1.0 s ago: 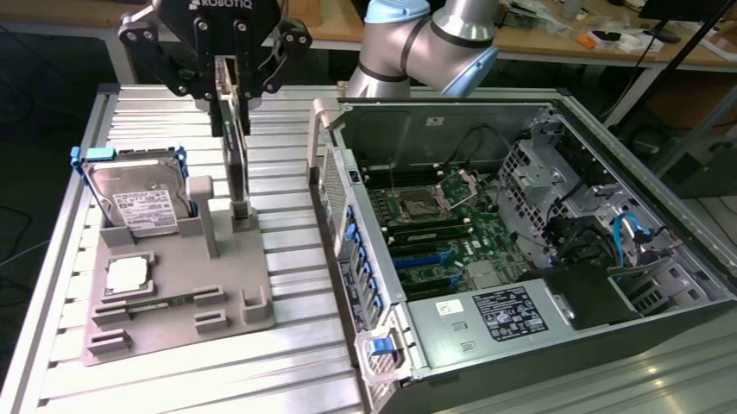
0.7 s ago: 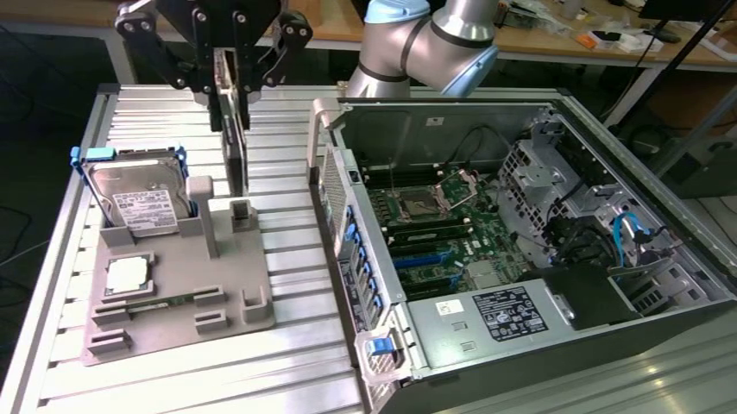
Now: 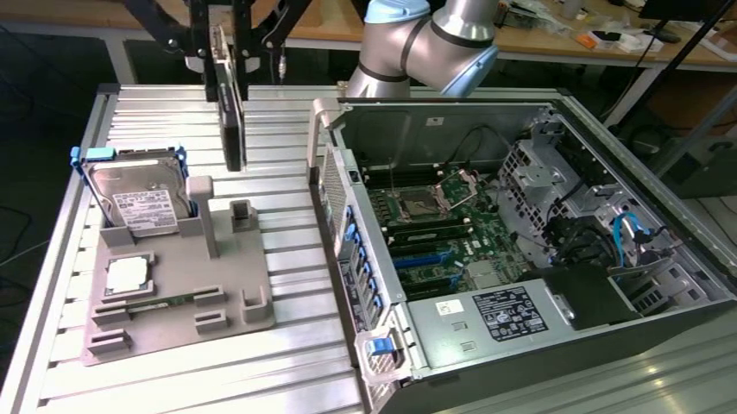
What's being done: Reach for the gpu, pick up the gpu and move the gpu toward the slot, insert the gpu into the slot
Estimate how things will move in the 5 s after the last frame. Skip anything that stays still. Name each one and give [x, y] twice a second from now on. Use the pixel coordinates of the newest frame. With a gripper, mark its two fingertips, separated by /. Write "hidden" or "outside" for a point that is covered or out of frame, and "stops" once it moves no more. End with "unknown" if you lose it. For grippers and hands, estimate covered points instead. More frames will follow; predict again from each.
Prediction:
graphics card: [229, 101] [233, 96] [245, 93] [267, 92] [288, 91] [308, 91] [325, 91] [341, 91] [356, 92] [374, 92] [391, 92]
gripper: [238, 91]/[216, 92] [239, 83]/[217, 83] [260, 83]/[238, 84] [281, 84]/[261, 84] [303, 85]/[284, 85] [320, 85]/[301, 85] [340, 86]/[322, 86] [355, 86]/[337, 87] [370, 87]/[353, 87] [389, 88]/[372, 88] [403, 88]/[387, 89]

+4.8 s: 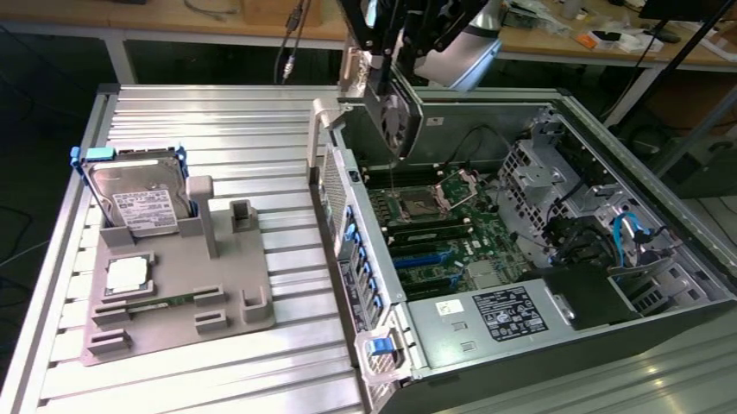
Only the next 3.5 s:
graphics card: [386, 92] [399, 93] [412, 93] [426, 93] [440, 94] [453, 94] [467, 94] [480, 94]
gripper: [398, 88]/[381, 88] [412, 88]/[396, 89] [426, 89]/[411, 89] [440, 90]/[425, 90] [453, 90]/[438, 91] [466, 91]/[452, 91] [481, 91]/[467, 92] [494, 92]/[481, 92]

